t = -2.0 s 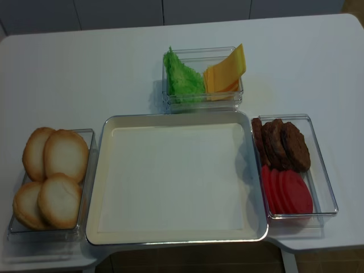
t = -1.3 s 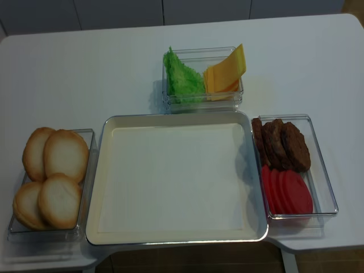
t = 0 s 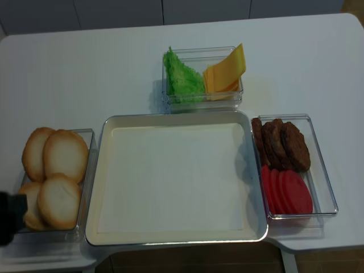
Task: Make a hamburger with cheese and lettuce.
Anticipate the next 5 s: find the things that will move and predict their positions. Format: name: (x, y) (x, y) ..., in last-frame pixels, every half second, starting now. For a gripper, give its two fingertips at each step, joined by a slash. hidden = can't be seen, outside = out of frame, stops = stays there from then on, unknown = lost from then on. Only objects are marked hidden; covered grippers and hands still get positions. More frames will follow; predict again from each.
toasted bun slice: (41, 155) (41, 155) (41, 155) (38, 155) (33, 154) (38, 154) stops
toasted bun slice: (66, 157) (66, 157) (66, 157) (63, 155) (59, 151) (63, 153) stops
toasted bun slice: (59, 201) (59, 201) (59, 201) (60, 197) (61, 191) (62, 193) stops
black robot gripper: (8, 243)/(22, 227) (4, 185)/(19, 180) (6, 162)/(25, 163) (12, 159)/(32, 160) (17, 152)/(36, 151) (20, 151)/(40, 149) (20, 147)/(42, 146) (15, 145)/(37, 143) (21, 148)/(43, 146) (22, 147)/(42, 146) (29, 150)/(38, 148)

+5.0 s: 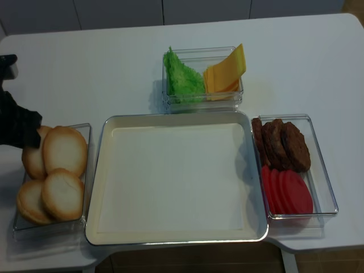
toasted bun slice: (40, 153) (39, 151) (30, 136) (32, 109) (93, 104) (147, 124) (165, 149) (177, 167) (179, 174) (179, 181) (179, 184)
black robot gripper: (29, 150)/(38, 148) (28, 147)/(35, 145) (16, 133)/(22, 131) (14, 108)/(20, 106) (73, 104)/(79, 100) (128, 122)/(134, 118) (148, 145)/(155, 142) (162, 163)/(169, 160) (164, 169)/(172, 166) (161, 166)/(177, 163) (130, 147)/(153, 148)

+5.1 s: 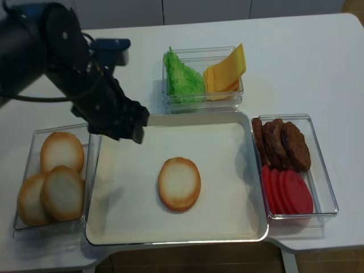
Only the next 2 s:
black robot gripper: (118, 140)/(141, 143) (61, 130)/(86, 132) (16, 121)/(42, 122) outside outside

